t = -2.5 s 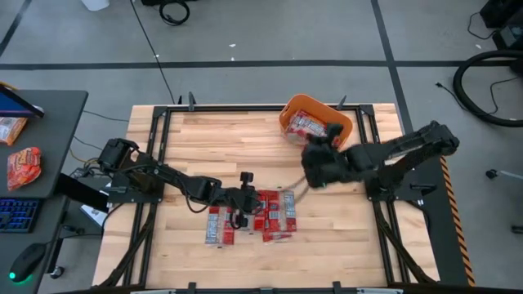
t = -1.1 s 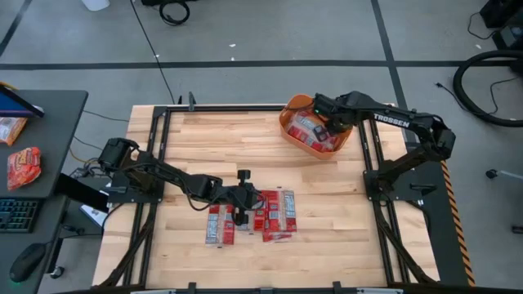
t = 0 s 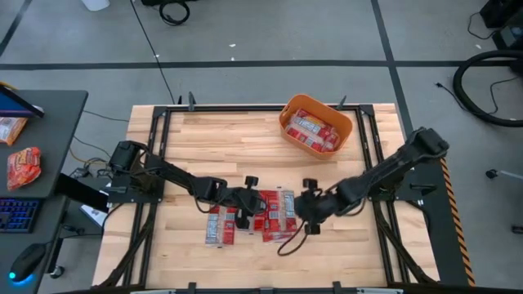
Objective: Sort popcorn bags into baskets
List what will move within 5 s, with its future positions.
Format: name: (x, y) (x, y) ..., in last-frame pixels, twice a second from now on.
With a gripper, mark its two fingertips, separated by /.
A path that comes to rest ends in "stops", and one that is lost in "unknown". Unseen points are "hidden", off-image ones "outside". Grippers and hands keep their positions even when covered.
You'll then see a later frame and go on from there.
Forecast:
red popcorn bag: (281, 212) (281, 212) (281, 212) (280, 210) (278, 206) (276, 203) (277, 201) (276, 200) (277, 201) (279, 199) (288, 182)
red popcorn bag: (251, 212) (251, 212) (251, 212) (250, 211) (248, 210) (247, 209) (246, 208) (243, 207) stops
red popcorn bag: (277, 220) (277, 220) (277, 220) (275, 220) (272, 218) (270, 216) (270, 216) (264, 216) stops
robot's left gripper: (266, 201)/(265, 208) (267, 198)/(266, 205) (273, 195)/(272, 202) (274, 191)/(272, 198) (271, 202)/(269, 209) (266, 203)/(265, 210) (256, 194)/(255, 200) (261, 195)/(260, 201) stops
robot's right gripper: (295, 213)/(295, 205) (288, 239)/(284, 227) (293, 238)/(292, 226) (300, 226)/(299, 215) (290, 224)/(288, 214) (284, 220)/(281, 214) (286, 217)/(284, 211) (277, 218)/(275, 213) (273, 211)/(272, 209) (270, 208)/(270, 208) (289, 177)/(289, 177)

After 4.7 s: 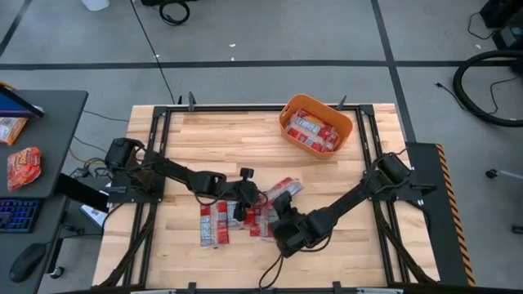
red popcorn bag: (280, 198) (293, 170) (308, 143) (314, 133) (315, 129) stops
red popcorn bag: (214, 224) (214, 224) (214, 224) (214, 224) (214, 224) (214, 224) (214, 224) (214, 224) (214, 222) (211, 215) (208, 208)
robot's left gripper: (261, 192)/(260, 199) (261, 192)/(260, 199) (256, 190)/(255, 197) (256, 190)/(255, 197) (255, 190)/(255, 197) (263, 194)/(263, 201) (234, 205)/(235, 212) (222, 232)/(224, 239) (229, 248)/(231, 255) (218, 237)/(220, 244) (204, 232)/(208, 240)
robot's right gripper: (273, 203)/(273, 203) (293, 164)/(293, 164) (305, 133)/(305, 133) (306, 132)/(307, 129) (296, 144)/(299, 139) (290, 186)/(291, 179) (282, 174)/(283, 168) (281, 159)/(283, 153) (278, 148)/(280, 142) stops

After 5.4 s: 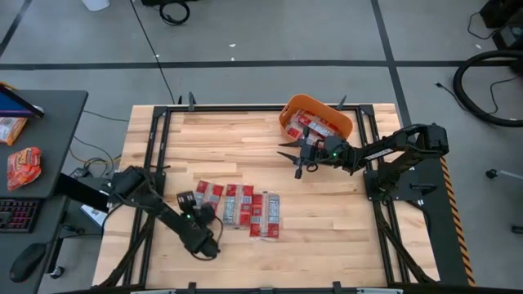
red popcorn bag: (205, 203) (205, 203) (203, 201) (199, 198) (203, 200) (229, 198) (251, 191) (258, 182) (261, 173) (283, 143) (297, 130)
robot's left gripper: (188, 201)/(190, 208) (209, 207)/(216, 215) (205, 202)/(214, 212) (200, 208)/(203, 211) (201, 209)/(202, 209) (222, 204)/(222, 204) (245, 198)/(245, 198) (255, 198)/(255, 199) (253, 192)/(254, 195) (241, 198)/(243, 206) (238, 201)/(241, 209)
robot's right gripper: (277, 152)/(278, 145) (277, 152)/(278, 146) (277, 152)/(278, 146) (277, 153)/(278, 147) (275, 168)/(275, 161) (275, 185)/(273, 173) (277, 193)/(273, 181) (275, 188)/(274, 179) (276, 174)/(276, 173) (299, 145)/(300, 144) (308, 133)/(308, 132)

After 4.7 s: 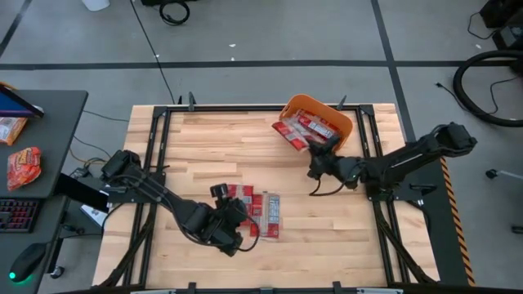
red popcorn bag: (293, 134) (300, 128) (309, 127) (315, 128) (316, 130) stops
robot's left gripper: (239, 202)/(241, 210) (239, 201)/(241, 208) (239, 201)/(241, 208) (239, 201)/(241, 208) (239, 201)/(241, 208) (239, 201)/(241, 208) (242, 196)/(243, 204) (245, 217)/(242, 224) (234, 218)/(229, 224) (226, 231)/(223, 238) (231, 227)/(229, 234)
robot's right gripper: (305, 141)/(306, 140) (308, 131)/(308, 130) (314, 121)/(314, 118) (324, 124)/(327, 119) (322, 128)/(326, 124) (336, 135)/(340, 132) (331, 135)/(335, 131) (299, 161)/(301, 155) (301, 181)/(302, 176) (299, 192)/(300, 186) (289, 187)/(290, 181)

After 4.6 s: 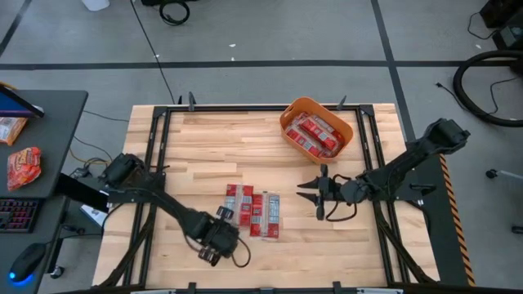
red popcorn bag: (238, 206) (238, 206) (238, 206) (238, 205) (238, 204) (241, 203) (248, 203) (255, 203) (268, 182) (283, 156) (297, 129)
robot's left gripper: (226, 233)/(223, 240) (234, 226)/(233, 233) (243, 229)/(242, 236) (243, 222)/(243, 234) (241, 219)/(241, 226) (238, 221)/(238, 222) (242, 220)/(242, 221) (252, 222)/(252, 223) (251, 218)/(250, 223) (245, 213)/(245, 222) (243, 209)/(243, 218)
robot's right gripper: (296, 192)/(297, 186) (288, 185)/(289, 179) (285, 182)/(286, 175) (285, 184)/(286, 178) (281, 193)/(281, 186) (267, 217)/(267, 210) (259, 222)/(257, 212) (254, 218)/(253, 210) (261, 204)/(261, 203) (282, 160)/(282, 159) (298, 134)/(299, 133)

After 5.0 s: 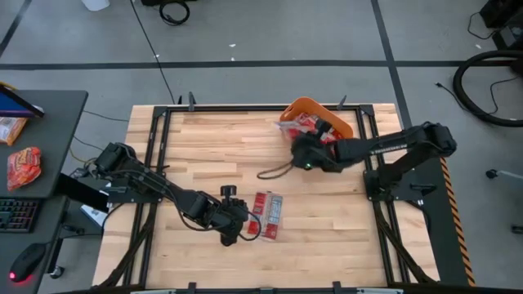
red popcorn bag: (297, 129) (306, 129) (313, 129) stops
red popcorn bag: (266, 216) (266, 216) (266, 216) (266, 216) (266, 216) (267, 210) (266, 196) (264, 189) stops
robot's left gripper: (243, 209)/(243, 218) (243, 207)/(243, 216) (251, 208)/(251, 217) (252, 208)/(252, 217) (262, 218)/(261, 227) (265, 208)/(264, 216) (262, 182)/(263, 190) (252, 187)/(252, 195) (249, 180)/(246, 188) (257, 183)/(253, 188) (260, 184)/(255, 188)
robot's right gripper: (298, 134)/(299, 133) (311, 129)/(312, 127) (310, 129)/(314, 123) (304, 133)/(309, 126) (288, 166)/(291, 157) (289, 190)/(291, 181) (291, 207)/(291, 198) (281, 202)/(281, 194) (277, 193)/(278, 185) (280, 196)/(282, 188) (281, 197)/(282, 189)

